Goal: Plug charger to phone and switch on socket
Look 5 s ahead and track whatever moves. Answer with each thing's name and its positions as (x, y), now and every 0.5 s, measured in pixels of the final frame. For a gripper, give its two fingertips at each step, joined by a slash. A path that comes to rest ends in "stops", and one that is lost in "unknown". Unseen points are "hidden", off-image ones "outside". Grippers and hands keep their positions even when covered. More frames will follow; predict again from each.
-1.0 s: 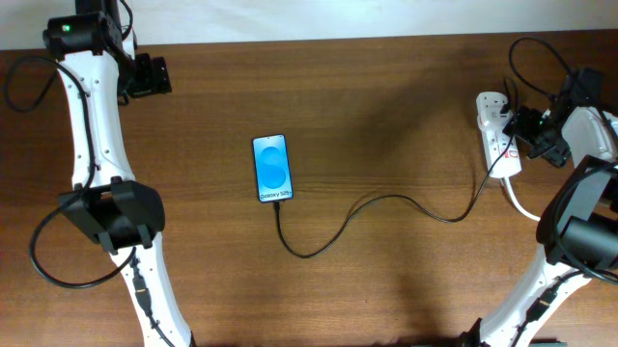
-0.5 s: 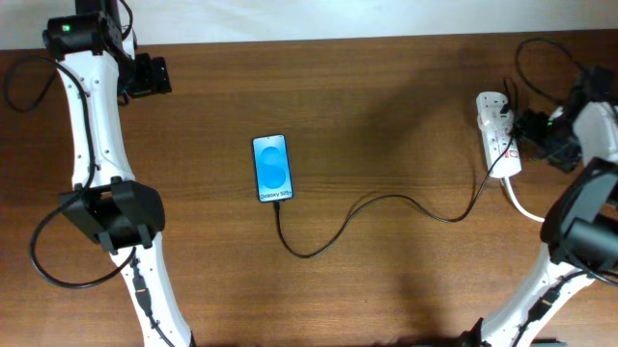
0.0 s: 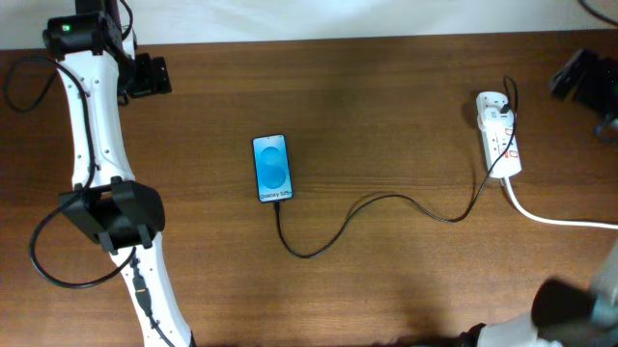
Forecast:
robot's left gripper: (117, 101)/(165, 90) (117, 101)/(165, 90) (117, 101)/(165, 90) (117, 101)/(165, 90) (117, 101)/(165, 90) (117, 101)/(165, 90) (117, 101)/(165, 90) (89, 22)/(152, 11) (105, 138)/(167, 127) (135, 216)/(188, 205) (140, 227)/(191, 215)
robot's right gripper: (551, 83)/(602, 109) (531, 151)/(598, 169) (495, 165)/(563, 167) (462, 192)/(522, 188) (437, 205)/(489, 200) (434, 210)/(483, 206) stops

